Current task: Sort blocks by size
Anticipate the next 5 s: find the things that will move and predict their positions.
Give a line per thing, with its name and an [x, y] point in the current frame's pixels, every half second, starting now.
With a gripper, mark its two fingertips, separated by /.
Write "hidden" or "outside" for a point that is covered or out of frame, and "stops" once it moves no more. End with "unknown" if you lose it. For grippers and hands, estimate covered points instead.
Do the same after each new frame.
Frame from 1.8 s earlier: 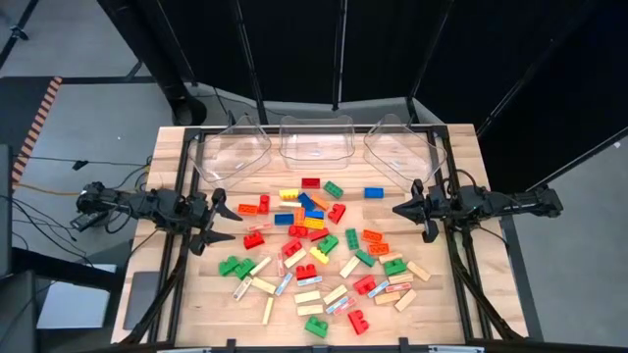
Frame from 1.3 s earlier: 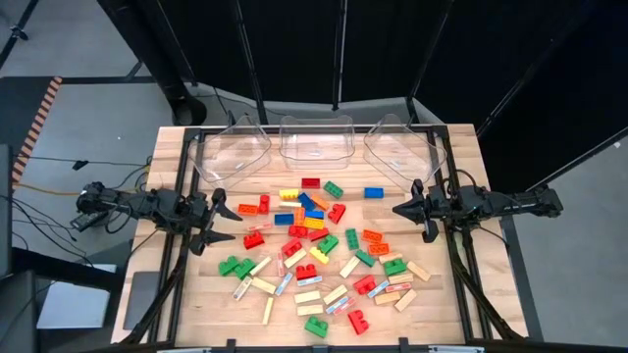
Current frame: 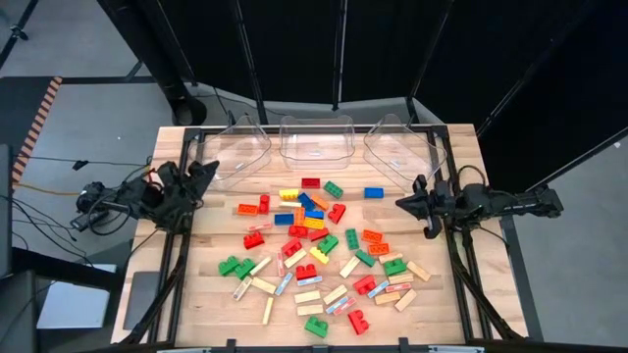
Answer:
blue toy brick: [374, 193] [374, 193] [374, 193] [374, 193] [374, 193] [374, 193] [374, 193] hidden [332, 127] [331, 148] [331, 153]
robot's right gripper: [395, 203]/[395, 201] [391, 206]/[391, 205] [388, 206]/[388, 205] [409, 181]/[409, 180] [375, 198]/[375, 192] [370, 204]/[368, 183] [374, 206]/[374, 190] [365, 200]/[366, 192] [329, 138]/[333, 129] [327, 144]/[336, 126] [328, 173]/[332, 154]

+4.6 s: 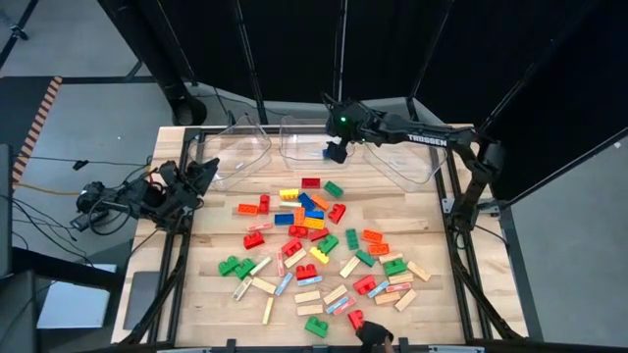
plain wooden block: [418, 271] [418, 271] [418, 271] hidden hidden hidden hidden hidden hidden [397, 165] [397, 165]
robot's right gripper: [327, 144]/[337, 124] [343, 194]/[344, 178] [413, 257]/[423, 240] [414, 272]/[424, 257] [418, 280]/[426, 266] [409, 265]/[413, 260] [398, 193]/[404, 190] [399, 158]/[410, 154] [363, 186]/[373, 174] [362, 239]/[362, 220] [369, 240]/[369, 226]

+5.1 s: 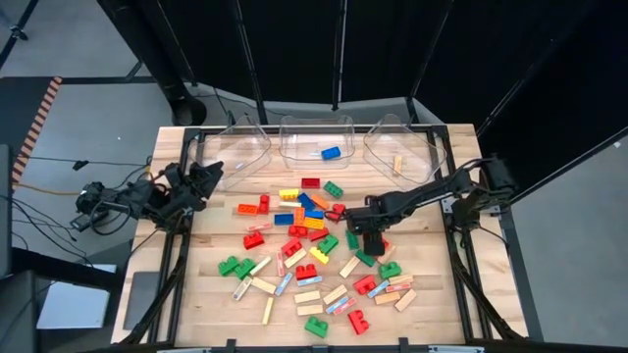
orange toy brick: hidden hidden [335, 135] [328, 150] [323, 160] stops
orange toy brick: [380, 248] [380, 248] [380, 248] [380, 248] [380, 248] [380, 248] hidden [378, 248] [372, 240] [349, 192] [336, 162]
large green toy block: [391, 270] [391, 270] [391, 270] [391, 270] [391, 270] [391, 270] [391, 270] [393, 284] [399, 304] [401, 310] [401, 310]
plain wooden block: [400, 278] [400, 278] [400, 278] [400, 278] [400, 278] [400, 278] [400, 278] [408, 296] [416, 314] stops
plain wooden block: [387, 254] [387, 254] [387, 254] [387, 254] [387, 254] [387, 254] hidden [446, 292] [444, 306] [444, 316] [444, 316]
wooden block with pink label: [398, 287] [398, 287] [398, 287] [398, 287] [398, 287] [398, 287] [398, 287] [399, 306] [398, 323] stops
plain wooden block: [388, 298] [388, 298] [388, 298] [388, 298] [388, 298] [388, 298] [388, 298] [388, 316] [386, 334] stops
plain wooden block: [405, 300] [405, 300] [405, 300] [405, 300] [405, 300] [405, 300] [405, 300] [418, 317] [431, 332] stops
robot's right gripper: [369, 236]/[369, 228] [336, 193]/[339, 184] [329, 138]/[335, 132] [319, 159]/[326, 144] [380, 240]/[375, 223] [379, 255]/[369, 240] [386, 257]/[376, 242] [383, 249]/[380, 244] [373, 236]/[373, 235] [353, 201]/[353, 201] [334, 125]/[334, 124]

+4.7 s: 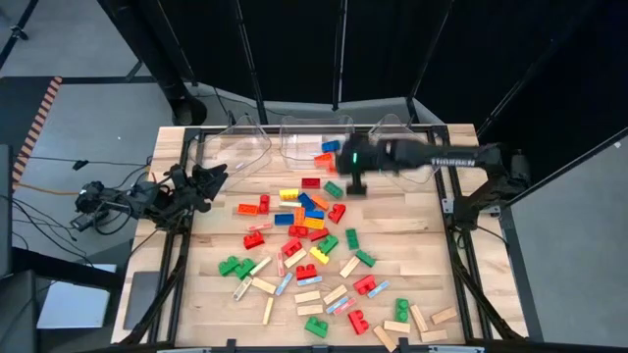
robot's right gripper: [340, 158]/[340, 158] [329, 131]/[329, 129] [323, 135]/[326, 122] [394, 231]/[391, 221] [426, 289]/[426, 279] [415, 339]/[414, 328] [414, 323]/[419, 315] [418, 314]/[428, 302] [415, 317]/[427, 305] [413, 312]/[425, 301] [417, 314]/[424, 308]

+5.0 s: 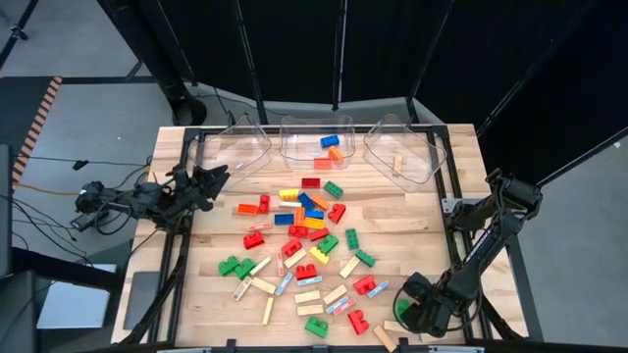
robot's right gripper: [417, 314]/[424, 308] [415, 295]/[418, 293] [411, 196]/[415, 194] [397, 146]/[403, 146] [375, 201]/[382, 195] [402, 285]/[412, 279] [397, 305]/[409, 303] [399, 309]/[411, 307] [403, 285]/[412, 283] [390, 222]/[398, 220] [328, 153]/[334, 153]

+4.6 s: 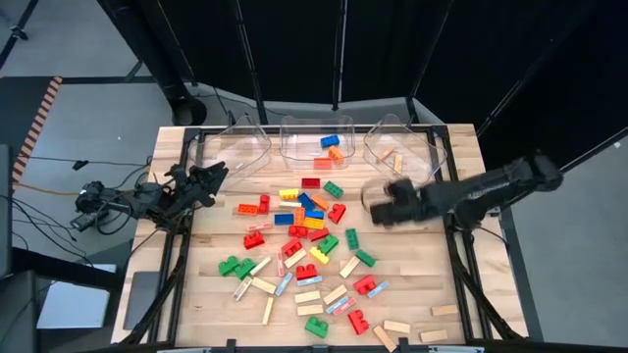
large green toy block: hidden hidden [256, 145] [257, 163] [259, 184] [265, 175] stops
red toy brick: [264, 204] [264, 204] [264, 204] [264, 205] [266, 209] [269, 218] stops
robot's right gripper: [382, 205]/[390, 203] [314, 152]/[319, 151] [262, 139]/[267, 136] [242, 148]/[248, 143] [248, 135]/[254, 129] [277, 186]/[279, 176] [355, 250]/[356, 240] [398, 317]/[403, 307] [396, 337]/[404, 315] [399, 331]/[405, 313] [400, 318]/[402, 311]

